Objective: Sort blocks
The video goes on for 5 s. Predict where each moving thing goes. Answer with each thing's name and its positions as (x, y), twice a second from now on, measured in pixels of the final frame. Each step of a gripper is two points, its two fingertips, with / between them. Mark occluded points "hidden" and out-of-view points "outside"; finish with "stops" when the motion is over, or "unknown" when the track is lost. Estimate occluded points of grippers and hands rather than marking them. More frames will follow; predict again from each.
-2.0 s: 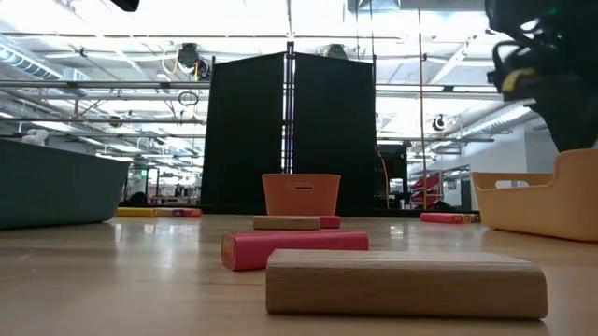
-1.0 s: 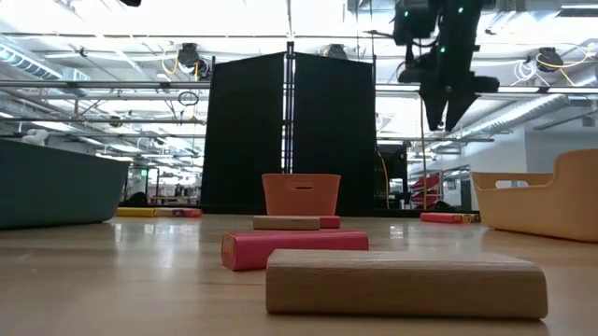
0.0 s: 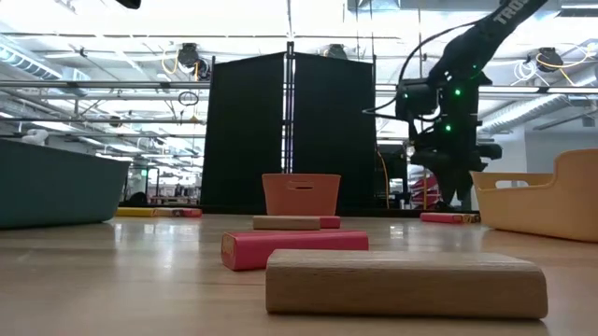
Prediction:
yellow block: (451, 217) (451, 217) (451, 217) (451, 217) (451, 217) (451, 217) (451, 218) (444, 212) (428, 169) (450, 114) (538, 108)
robot's right gripper: (449, 206)/(461, 203) (447, 211)/(460, 207) (450, 221)/(463, 217) (445, 217)/(456, 216) (446, 216)/(457, 215) (447, 214)/(459, 211) (453, 225)/(465, 223) (453, 226)/(461, 225) (423, 175)/(430, 177) (457, 95)/(466, 101) (560, 106)/(568, 107)

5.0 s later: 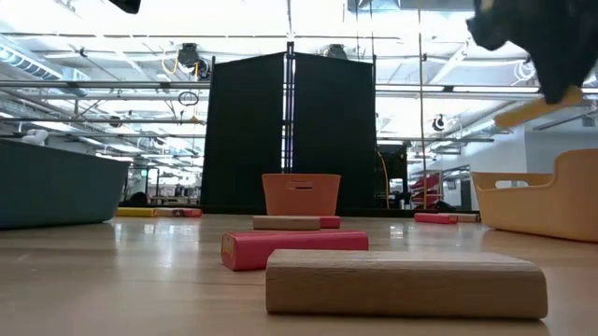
yellow block: (538, 108) (557, 129) hidden hidden hidden hidden hidden hidden hidden hidden hidden
yellow block: (136, 212) (136, 212) (136, 212) (136, 212) (136, 212) (136, 212) (135, 212) (132, 212) (129, 212) (126, 212) (123, 212)
blue-grey basket: (58, 184) (58, 184) (58, 184) (58, 184) (58, 184) (58, 184) (57, 180) (50, 162) (49, 166) (49, 174) (49, 183)
robot's left gripper: outside outside outside outside (180, 44)/(173, 18) (154, 137)/(160, 135) (145, 199)/(140, 204) (149, 206)/(143, 213) (146, 195)/(140, 201) (144, 205)/(137, 210) (140, 213)/(133, 217)
robot's right gripper: (560, 106)/(568, 107) (576, 129)/(584, 124) (585, 128)/outside (471, 121)/(483, 119) (365, 46)/(361, 51) (323, 114)/(315, 123) (327, 132)/(320, 137) stops

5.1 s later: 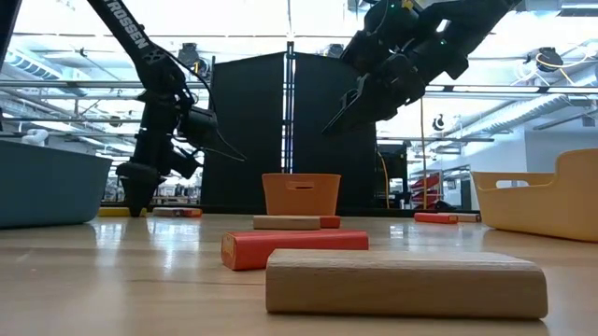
yellow block: (122, 212) (128, 207) (198, 129) (230, 65) (256, 37) (284, 32) (299, 31) (300, 47) (327, 51) hidden hidden
robot's left gripper: (139, 213)/(132, 217) (138, 210)/(136, 211) (215, 130)/(213, 123) (235, 20)/(232, 13) (244, 20)/(241, 13) (285, 22)/(283, 16) (295, 15)/(294, 8) (297, 30)/(296, 24) (292, 36)/(290, 27) (278, 51)/(276, 45) (280, 53)/(279, 46)
robot's right gripper: (326, 132)/(320, 137) (327, 133)/(320, 137) (328, 134)/(321, 139) (285, 39)/(285, 56) (280, 27)/(285, 51) (279, 31)/(289, 49) (282, 48)/(290, 63) (285, 54)/(290, 63) (304, 47)/(307, 53) (464, 135)/(469, 142) (547, 152)/(557, 151)

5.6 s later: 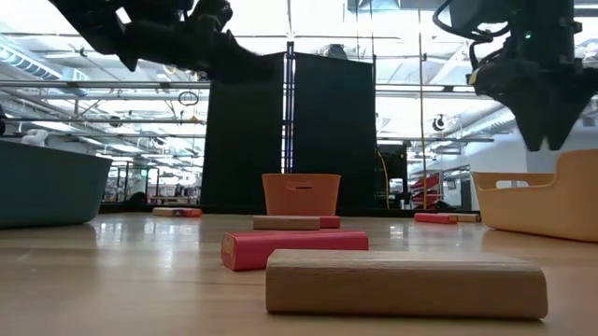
red block: (435, 218) (435, 218) (435, 218) (435, 218) (435, 218) (435, 218) (435, 218) (435, 218) (432, 215) (410, 211) (399, 213)
robot's left gripper: (276, 72)/(274, 66) (269, 68)/(269, 60) (247, 50)/(249, 39) (250, 88)/(253, 84) (247, 92)/(246, 86) (231, 71)/(230, 62) (233, 53)/(229, 44) (233, 52)/(229, 43) (231, 60)/(228, 51) (206, 54)/(205, 45) (210, 66)/(209, 58)
robot's right gripper: (535, 153)/(556, 151) (432, 124)/(440, 131) (424, 150)/(437, 154) (419, 150)/(434, 155) (420, 181)/(433, 183) (425, 180)/(439, 183) (432, 197)/(445, 198) (436, 225)/(448, 224) (439, 220)/(446, 220) (411, 184)/(413, 185) (388, 168)/(391, 169)

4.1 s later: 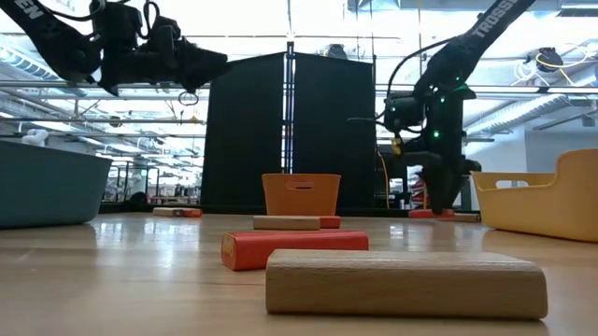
red block: (431, 214) (405, 211) (398, 214) (392, 217) (392, 217) (395, 217) stops
robot's left gripper: (229, 65)/(227, 57) (206, 54)/(205, 46) (210, 67)/(209, 59) stops
robot's right gripper: (438, 216)/(443, 215) (399, 173)/(400, 173) (387, 176)/(392, 178) (381, 214)/(395, 215) (387, 212)/(396, 212) (382, 183)/(392, 184) (383, 210)/(400, 210) (389, 227)/(404, 225) (396, 216)/(402, 215) (384, 177)/(386, 177) (385, 209)/(400, 209)

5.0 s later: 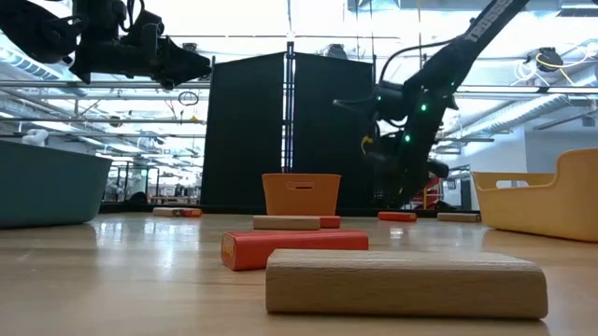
red block: (397, 217) (397, 217) (397, 217) (378, 180) hidden hidden hidden hidden hidden hidden hidden
robot's left gripper: (210, 68)/(209, 61) (210, 68)/(209, 61) (210, 68)/(209, 61) (210, 68)/(209, 61) (210, 65)/(209, 57) (210, 63)/(208, 55) (210, 62)/(208, 54) (214, 52)/(210, 44) stops
robot's right gripper: (385, 209)/(400, 209) (388, 223)/(405, 221) (398, 224)/(405, 224) (395, 200)/(403, 200) (311, 144)/(319, 148) (300, 128)/(312, 134) (294, 115)/(301, 128) (317, 164)/(315, 166) (322, 197)/(320, 196) (320, 231)/(317, 227) (322, 233)/(318, 228)

